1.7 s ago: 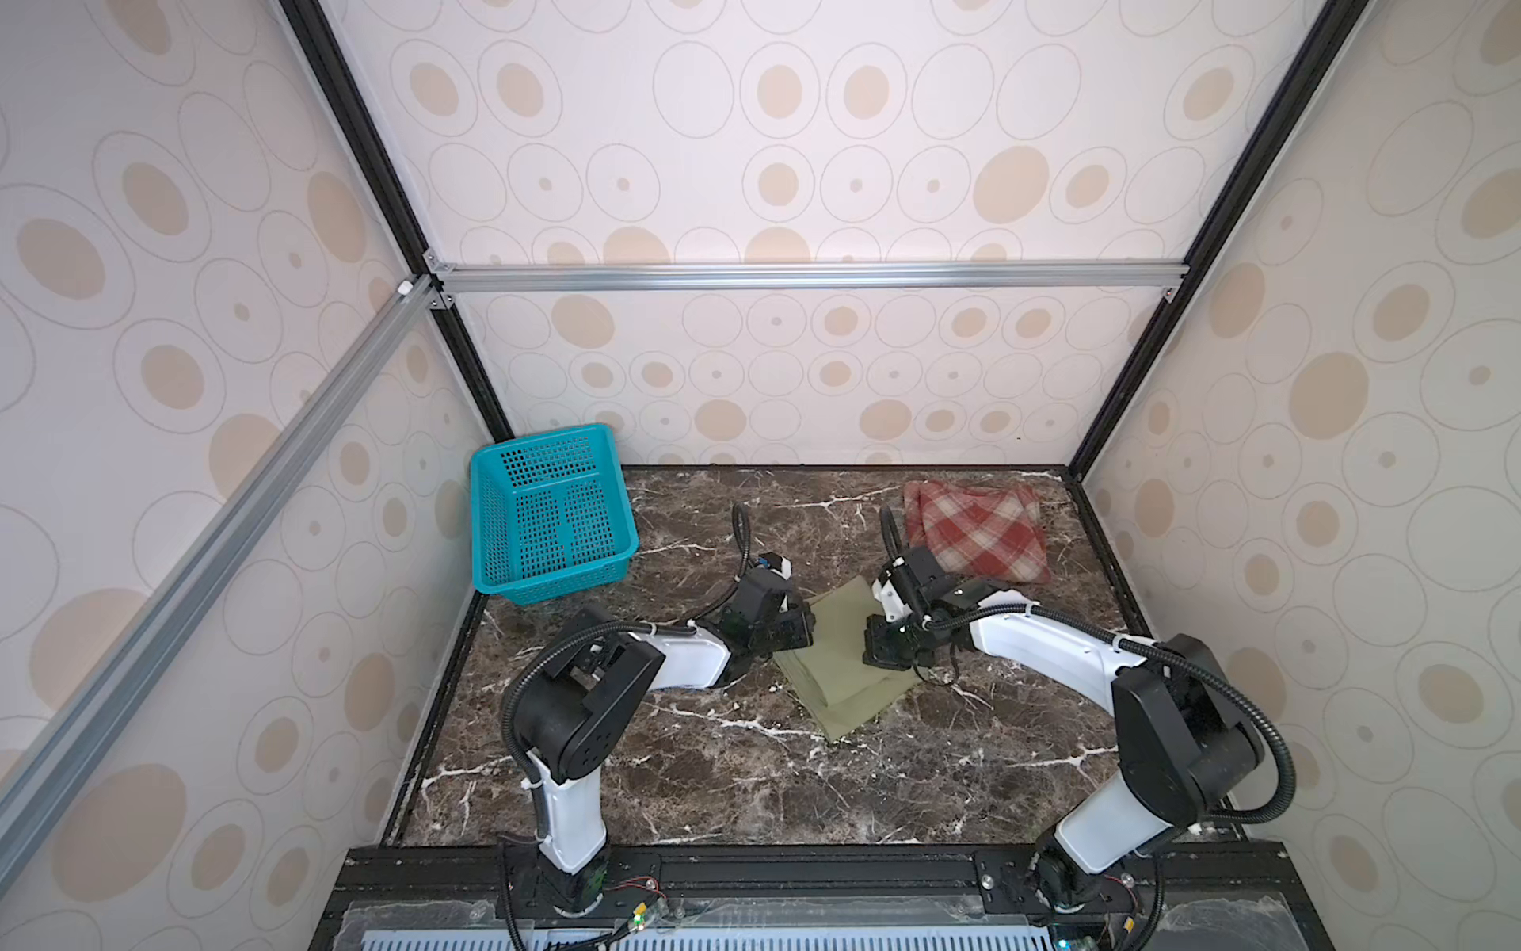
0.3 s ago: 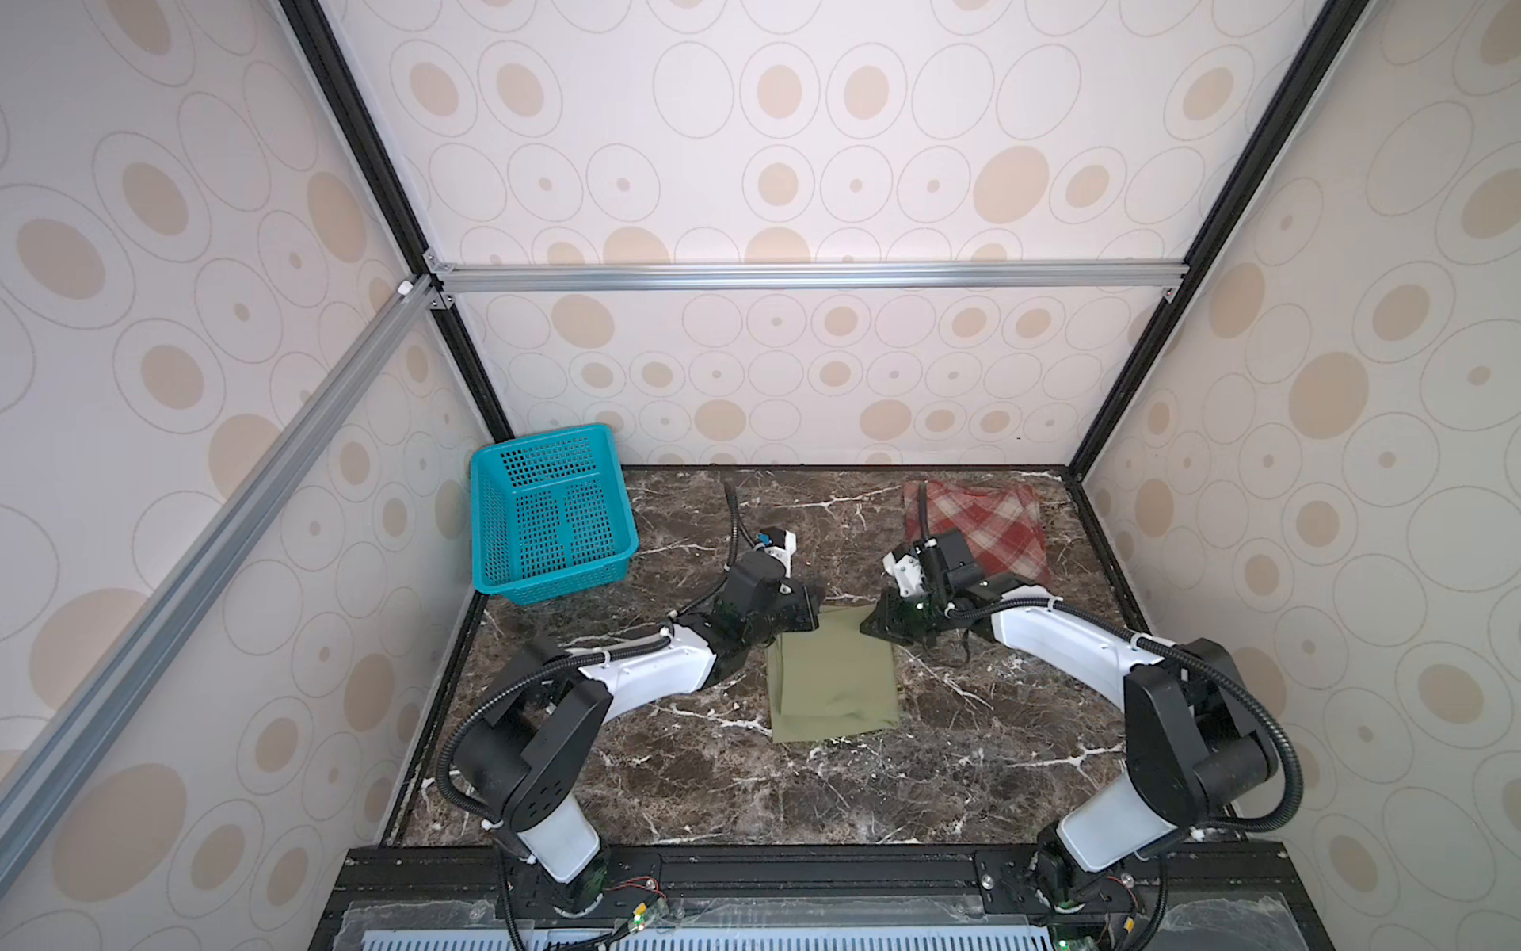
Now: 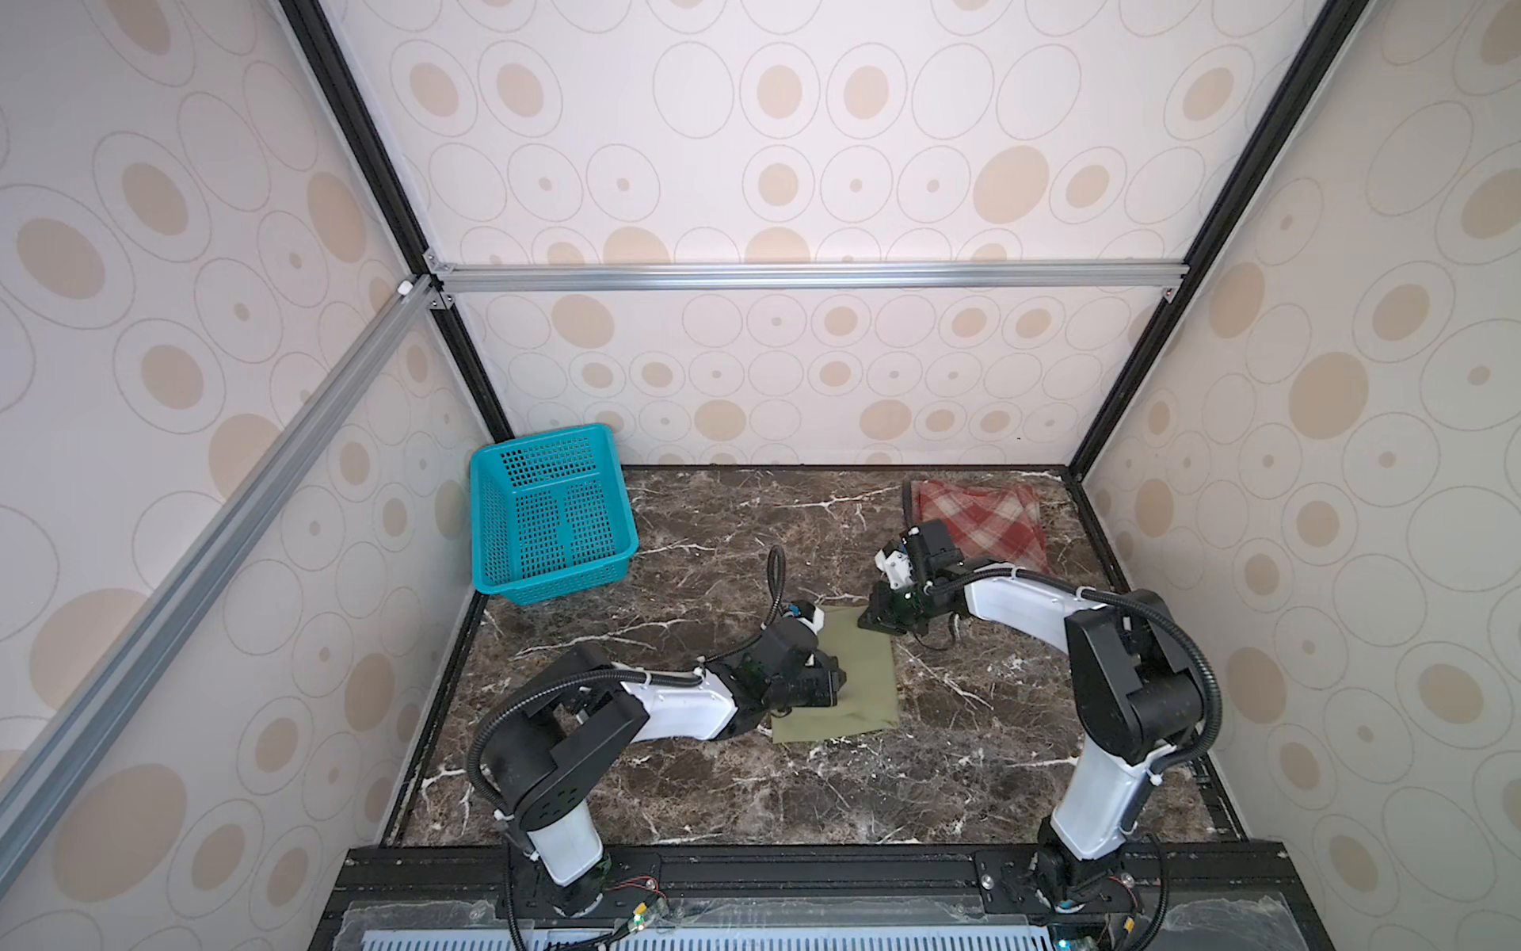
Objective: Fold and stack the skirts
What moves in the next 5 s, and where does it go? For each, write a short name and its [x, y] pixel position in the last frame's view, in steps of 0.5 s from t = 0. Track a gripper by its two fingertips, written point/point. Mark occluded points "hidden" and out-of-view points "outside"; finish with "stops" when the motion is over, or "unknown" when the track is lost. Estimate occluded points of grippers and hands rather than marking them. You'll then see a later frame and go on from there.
olive green skirt: [832, 673] [830, 671] [816, 657] [813, 657] [809, 662] stops
robot's left gripper: [846, 676]/[846, 675] [839, 692]/[839, 692] [789, 652]/[789, 652] [789, 630]/[789, 630] [777, 688]/[777, 688] [763, 678]/[763, 678] [765, 642]/[765, 642] [823, 651]/[823, 651] [849, 676]/[849, 676] stops
robot's right gripper: [860, 624]/[860, 624] [869, 630]/[869, 630] [867, 670]/[867, 670] [842, 637]/[842, 637] [843, 637]/[843, 637] [849, 666]/[849, 666] [857, 634]/[857, 634] [876, 663]/[895, 675] [867, 677]/[886, 691] [853, 671]/[870, 684] [847, 675]/[857, 682]

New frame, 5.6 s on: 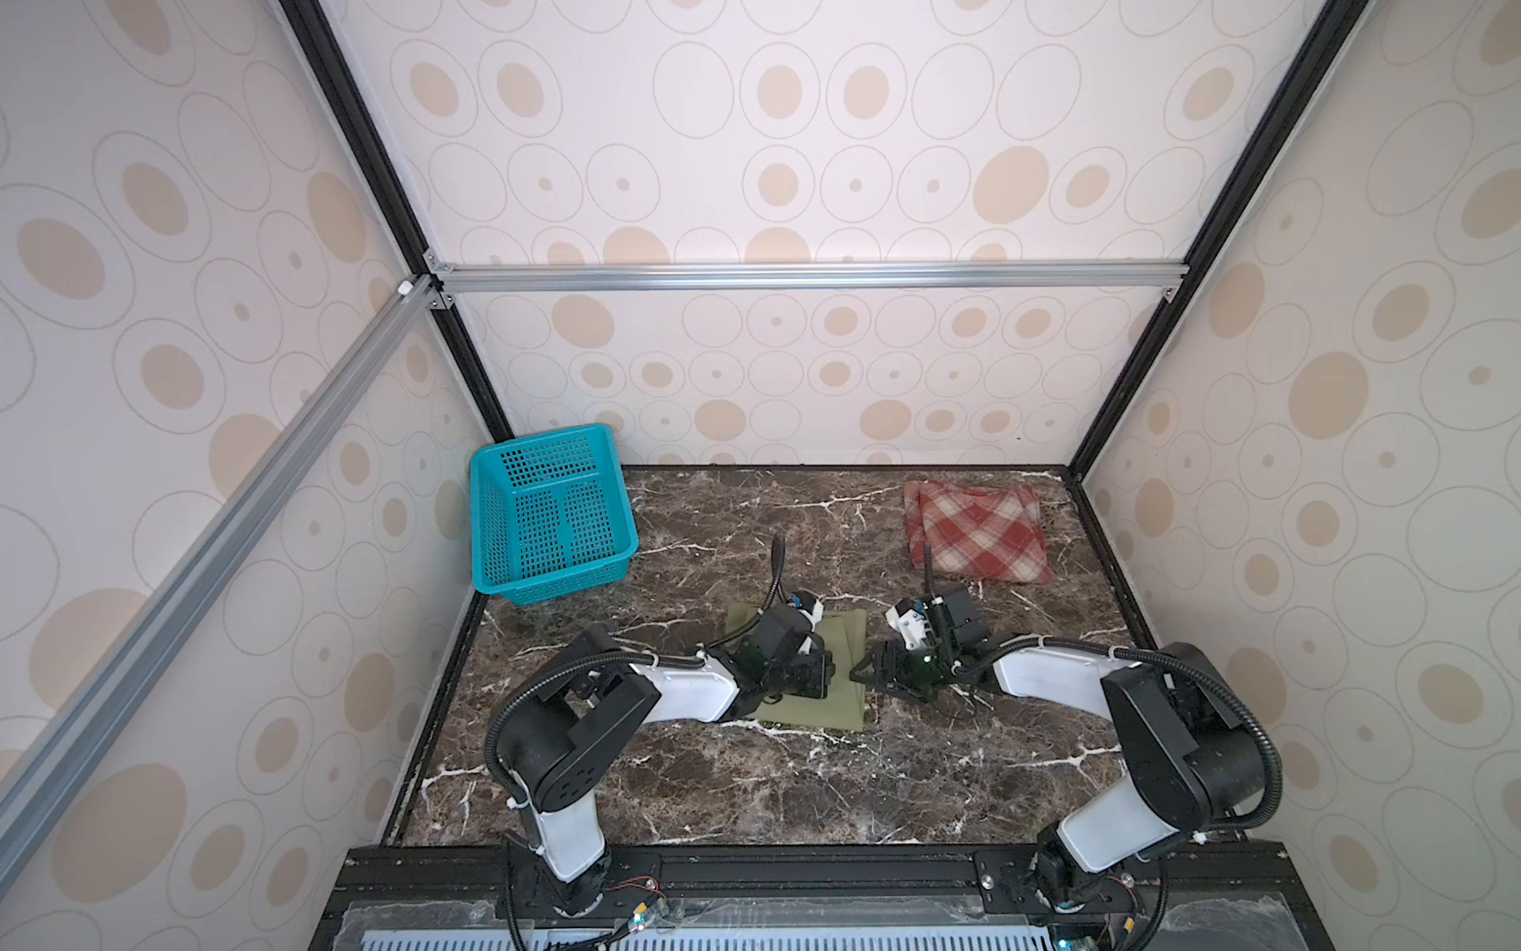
olive green skirt: [799, 670] [797, 668] [801, 659] [824, 623] [846, 587] [872, 544] [910, 509] [917, 487] [931, 501] [945, 515] [958, 519]
robot's left gripper: [838, 671]/[838, 671] [835, 674]/[835, 674] [835, 672]/[835, 672] [808, 648]/[808, 648] [792, 638]/[792, 638] [791, 641]/[791, 641] [793, 641]/[793, 641] [797, 629]/[797, 629] stops
robot's right gripper: [853, 678]/[875, 688] [838, 670]/[856, 680] [835, 671]/[839, 674] [854, 645]/[854, 645] [877, 568]/[878, 568] [891, 524]/[892, 525] [927, 481]/[928, 482] [934, 458]/[934, 459] [952, 448]/[953, 448] [974, 507]/[974, 508] [1011, 473]/[1011, 474]

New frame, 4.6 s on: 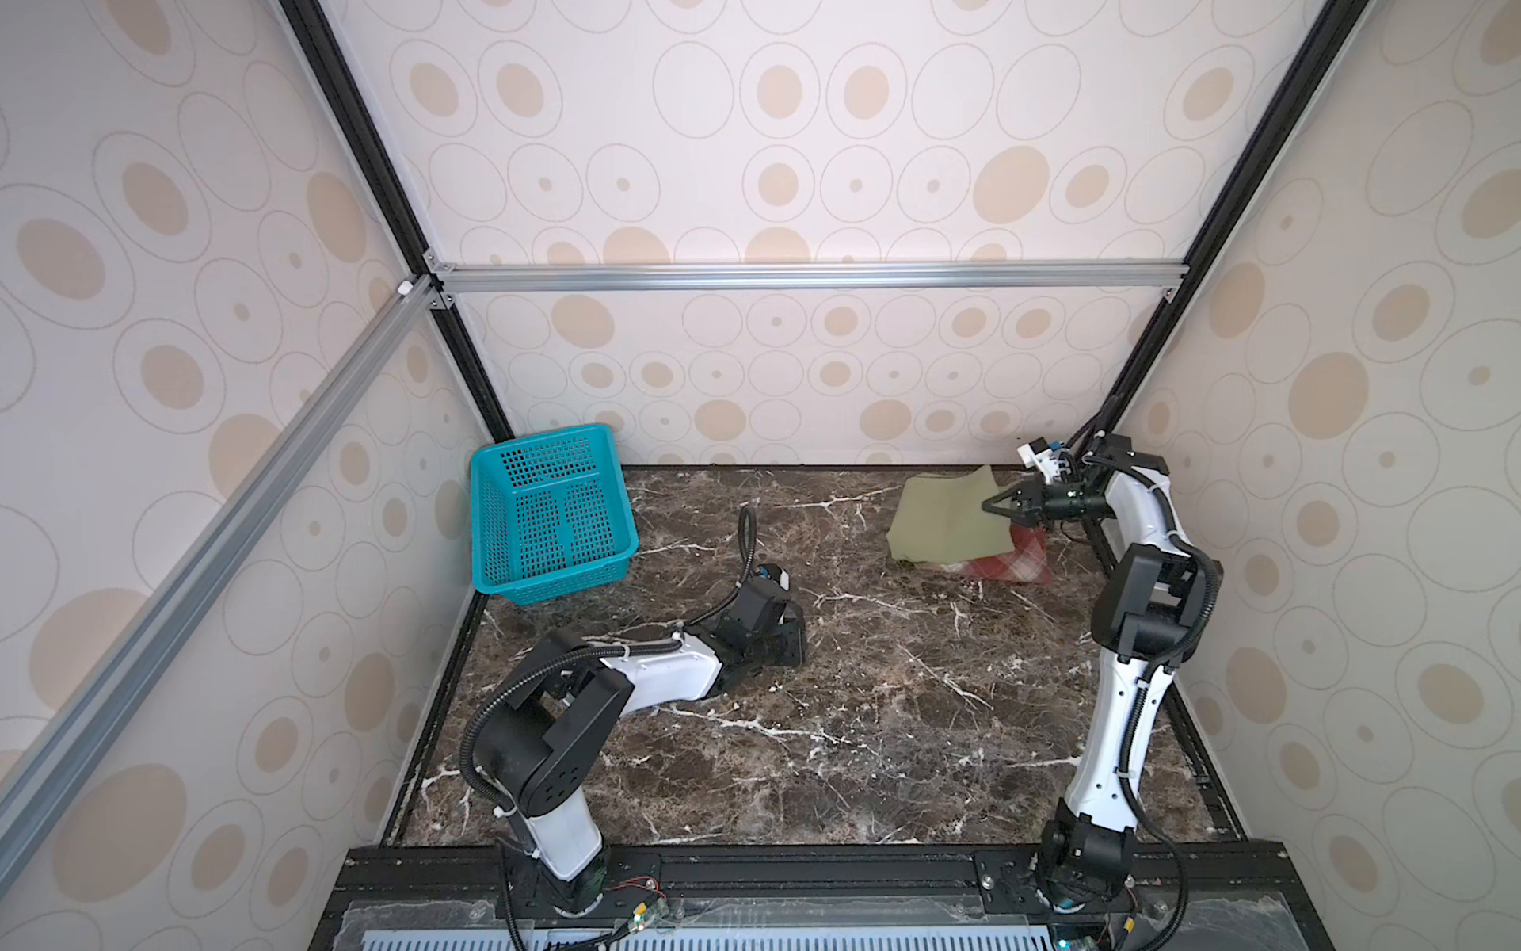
olive green skirt: [948, 518] [960, 519] [972, 521] [957, 495] [941, 469] [929, 456] [946, 494] [961, 516] [973, 524] stops
robot's right gripper: [984, 505]/[984, 505] [1008, 481]/[1009, 481] [1001, 506]/[1001, 506] [984, 478]/[984, 478] [966, 437]/[966, 437] [953, 429]/[953, 429] [978, 489]/[979, 489] [997, 514]/[997, 514] [1011, 527]/[1011, 527] [1003, 544]/[1011, 556] [1014, 524]/[1026, 540]

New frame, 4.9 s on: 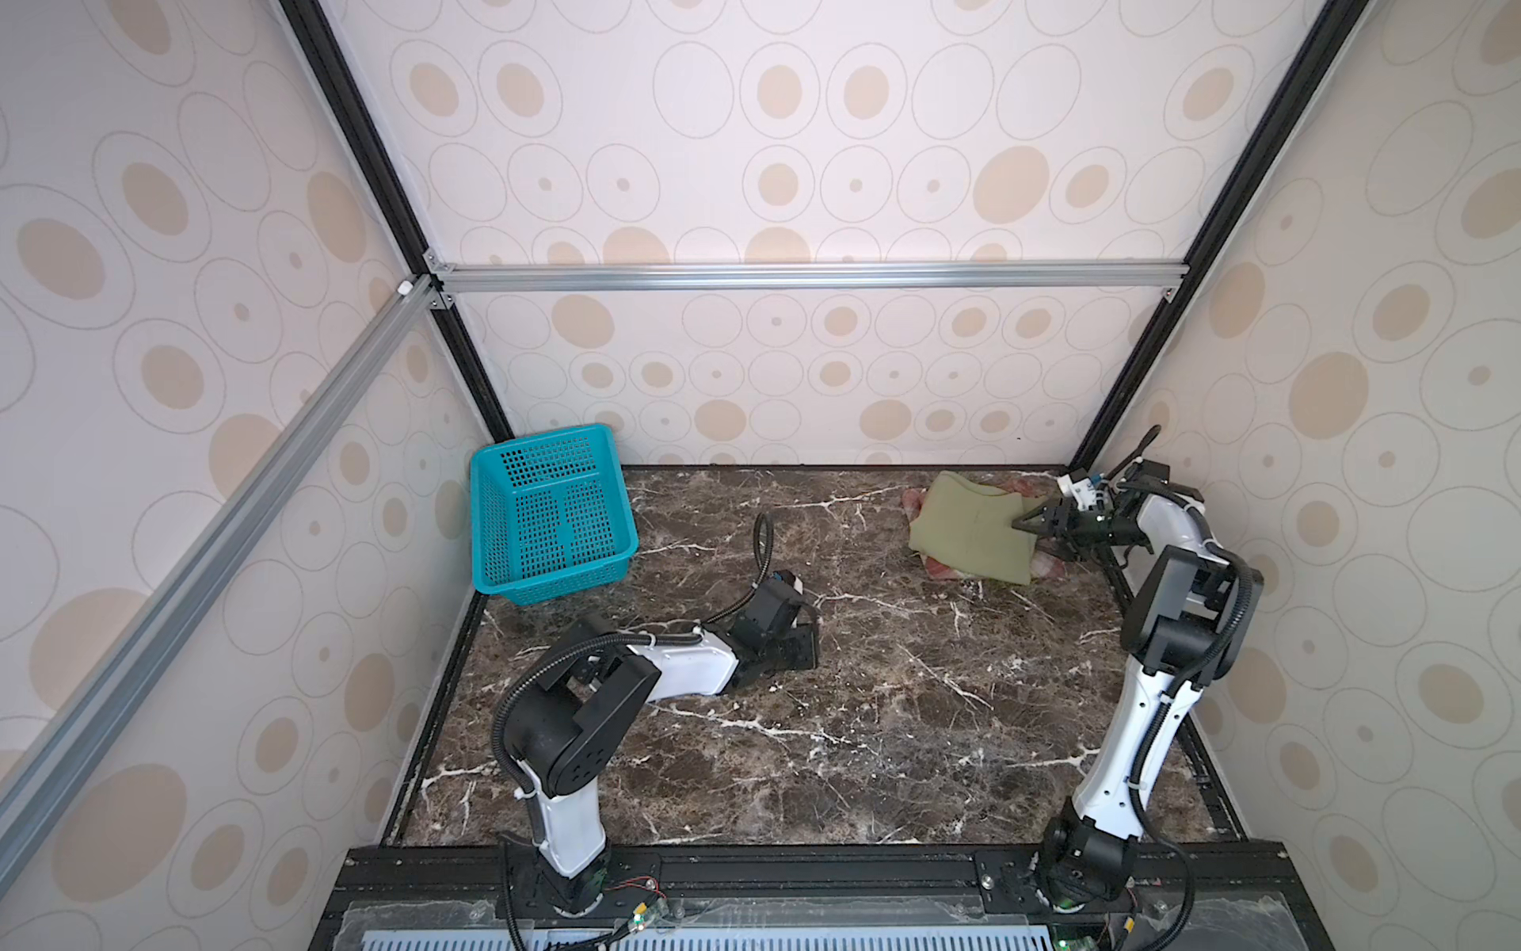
robot's left gripper: [820, 645]/[820, 645] [822, 642]/[822, 642] [822, 642]/[822, 642] [822, 641]/[822, 641] [822, 643]/[822, 643] [821, 645]/[821, 645] [821, 646]/[821, 646] [821, 646]/[821, 646] [813, 637]/[813, 637] [748, 584]/[755, 582] [607, 563]/[660, 541]
robot's right gripper: [1013, 524]/[1025, 539] [1011, 529]/[1026, 546] [1002, 543]/[1002, 543] [1010, 500]/[1010, 501] [1010, 511]/[1010, 511] [1011, 508]/[1011, 508] [1007, 515]/[1024, 522] [1017, 513]/[1040, 521] [1026, 497]/[1042, 504] [1009, 540]/[1029, 551] [1000, 581]/[1050, 600]

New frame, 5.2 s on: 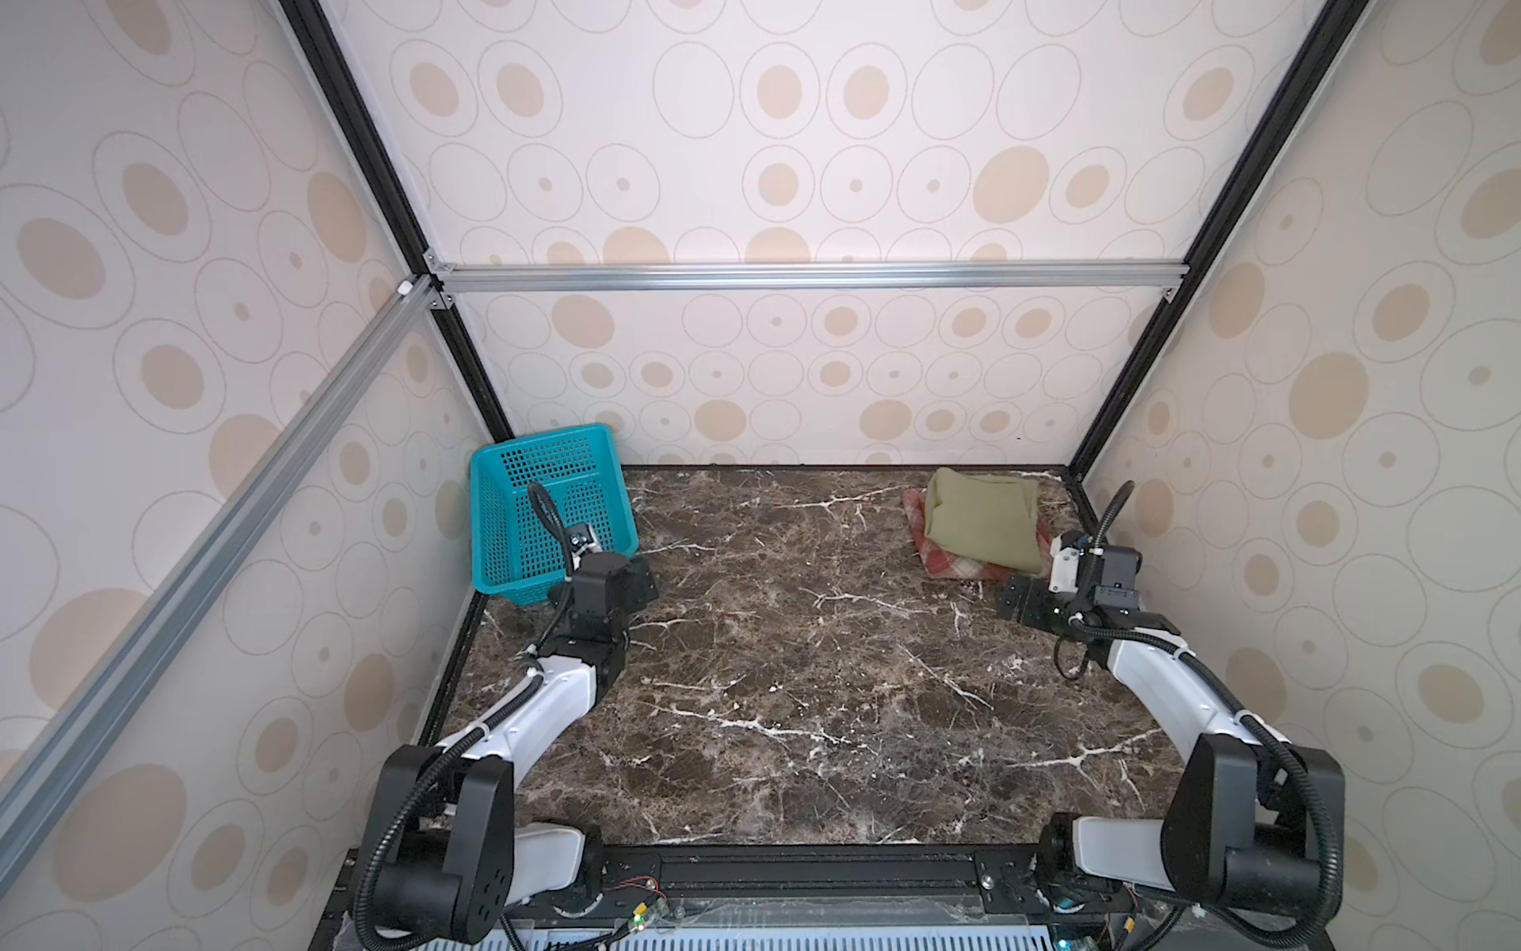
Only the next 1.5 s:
robot's left gripper: [579, 582]/[634, 560] [551, 610]/[608, 589] [564, 597]/[622, 583] [571, 597]/[629, 588]

